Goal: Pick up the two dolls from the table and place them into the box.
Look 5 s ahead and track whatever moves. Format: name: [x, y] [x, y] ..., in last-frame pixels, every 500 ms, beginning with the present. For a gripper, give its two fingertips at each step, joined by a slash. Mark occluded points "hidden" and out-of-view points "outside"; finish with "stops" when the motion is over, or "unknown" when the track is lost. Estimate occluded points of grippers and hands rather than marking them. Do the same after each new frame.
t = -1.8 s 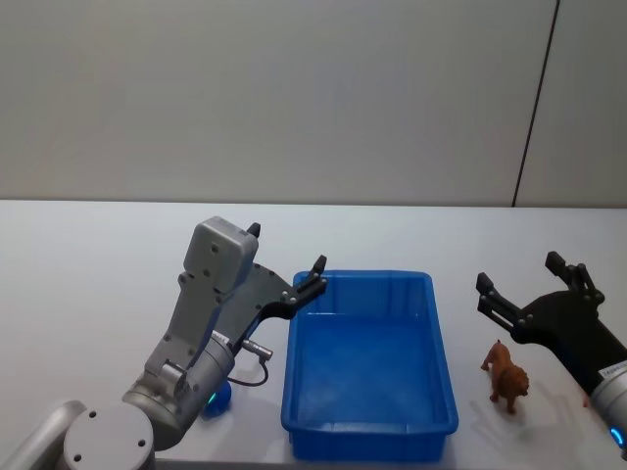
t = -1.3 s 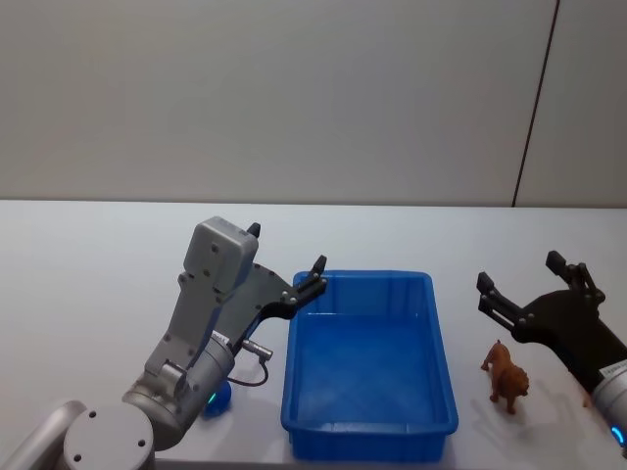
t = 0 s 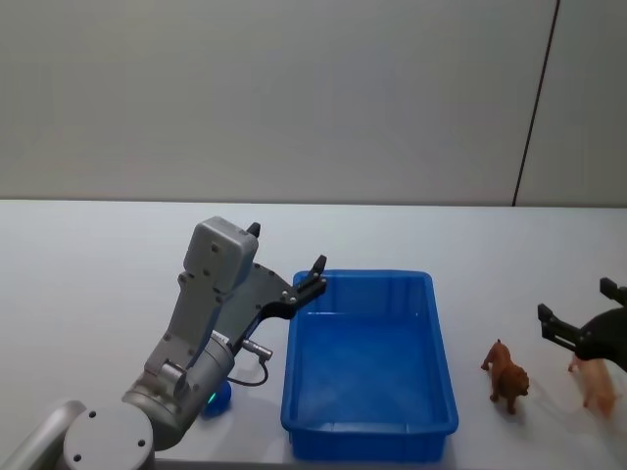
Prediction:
pink toy pig: [594, 379] [594, 379] [594, 379] [595, 372] [594, 357] [540, 357] [473, 362] [406, 367] [343, 370] [330, 370] [330, 370]
robot's right gripper: [539, 315]/[597, 289] [549, 349]/[604, 321] [553, 376]/[607, 348] [558, 389]/[597, 369] [568, 372]/[589, 362] [554, 316]/[576, 307] [485, 278]/[506, 267] [392, 312]/[416, 295] [365, 327]/[410, 293] [405, 321]/[457, 286] [456, 345]/[509, 311]

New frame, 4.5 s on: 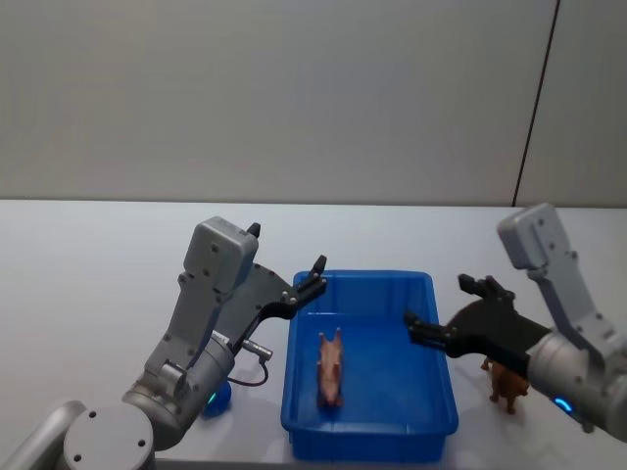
brown toy lion: [506, 377] [506, 377] [506, 377] [506, 377] [506, 369] [498, 326] [451, 292] [406, 336] [382, 404] stops
robot's right gripper: [405, 321]/[457, 286] [456, 345]/[509, 311] [476, 375]/[527, 341] [482, 399]/[526, 367] [494, 391]/[517, 375] [491, 351]/[513, 336] [439, 305]/[462, 288] [377, 320]/[411, 292] [378, 312]/[430, 271] [422, 317]/[472, 276] [441, 320]/[490, 279]

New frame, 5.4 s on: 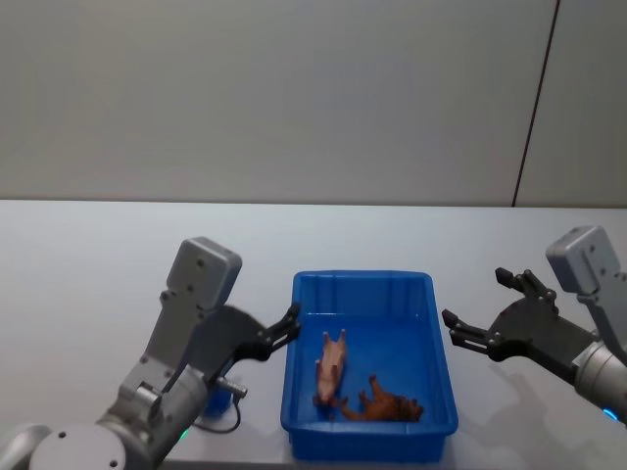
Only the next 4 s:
blue egg-shaped toy: [213, 394] [213, 394] [213, 394] [213, 394] [213, 394] [221, 370] [243, 336] [313, 300] [384, 327]
robot's left gripper: [226, 277]/[288, 306] [193, 332]/[254, 359] [174, 348]/[231, 377] [183, 355]/[235, 386] [192, 370]/[237, 396] [201, 374]/[229, 390] [233, 318]/[255, 334] [298, 263]/[326, 292] [351, 239]/[388, 285]

